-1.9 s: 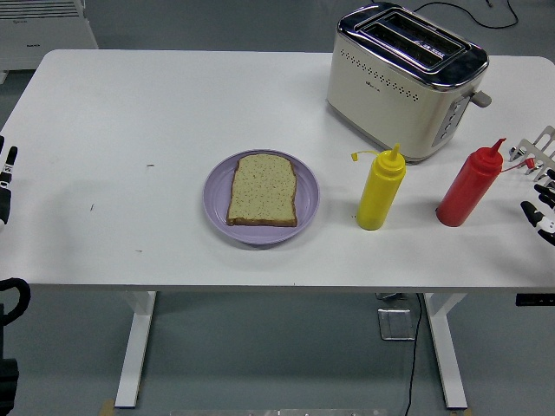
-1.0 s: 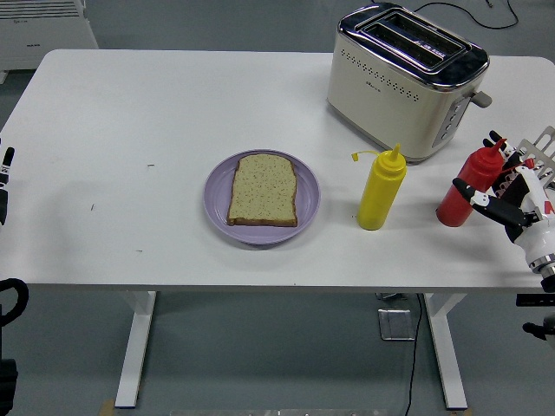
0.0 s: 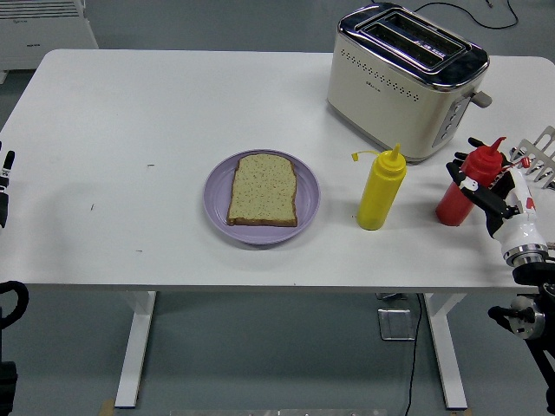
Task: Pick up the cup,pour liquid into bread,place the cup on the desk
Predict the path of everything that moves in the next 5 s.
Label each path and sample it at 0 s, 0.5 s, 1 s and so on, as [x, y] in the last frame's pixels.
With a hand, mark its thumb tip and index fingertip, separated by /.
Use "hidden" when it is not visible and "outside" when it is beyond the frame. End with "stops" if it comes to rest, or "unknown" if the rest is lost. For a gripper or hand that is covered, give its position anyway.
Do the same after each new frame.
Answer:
red squeeze bottle: [470, 185] [480, 185] [492, 175] [510, 125] [491, 53] [408, 43] [391, 47] [381, 60] [376, 60] [400, 13] [492, 2]
left robot hand: [11, 153]/[0, 143] [8, 152]/[0, 142] [6, 151]/[0, 141] [5, 151]/[0, 141] [3, 151]/[0, 142] [3, 154]/[0, 145] stops
right robot hand: [448, 165]/[470, 140] [458, 153]/[471, 149] [477, 139]/[485, 142] [494, 86]/[503, 89] [458, 23]/[470, 16] [358, 49]/[377, 8] [356, 79]/[353, 35] [351, 97]/[338, 53] [346, 99]/[333, 53] [358, 43]/[361, 10] [436, 6]/[455, 0]

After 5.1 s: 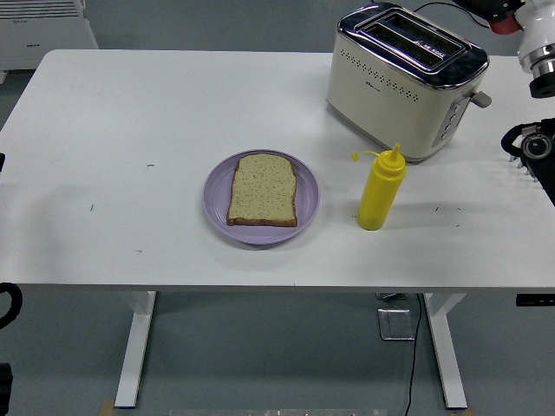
red squeeze bottle: [513, 2] [535, 42] [540, 102] [516, 138] [485, 168] [472, 178] [469, 180] [466, 184] [462, 187] stops
right robot hand: [454, 0]/[477, 0] [521, 2]/[525, 0] [549, 45]/[552, 52] [506, 96]/[513, 102] [468, 131]/[477, 135] [455, 142]/[463, 146] [454, 145]/[462, 148] [450, 149]/[459, 152] [442, 154]/[446, 149] [441, 156]/[456, 135] [443, 161]/[473, 132]

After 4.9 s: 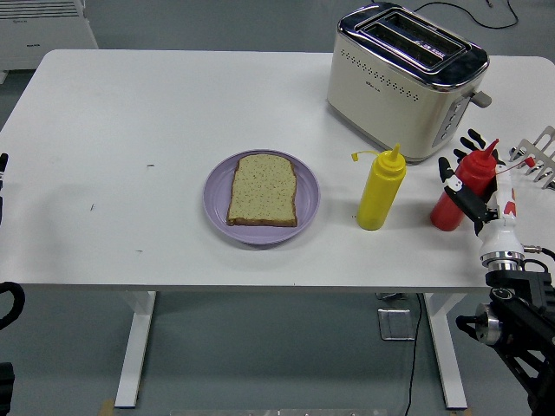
right robot hand: [442, 159]/[470, 131] [444, 172]/[483, 134] [474, 192]/[512, 151] [537, 187]/[553, 179] outside outside [552, 163]/[553, 156] [550, 164]/[553, 156] [549, 165]/[553, 157] [548, 167]/[553, 158] [546, 171]/[553, 160]

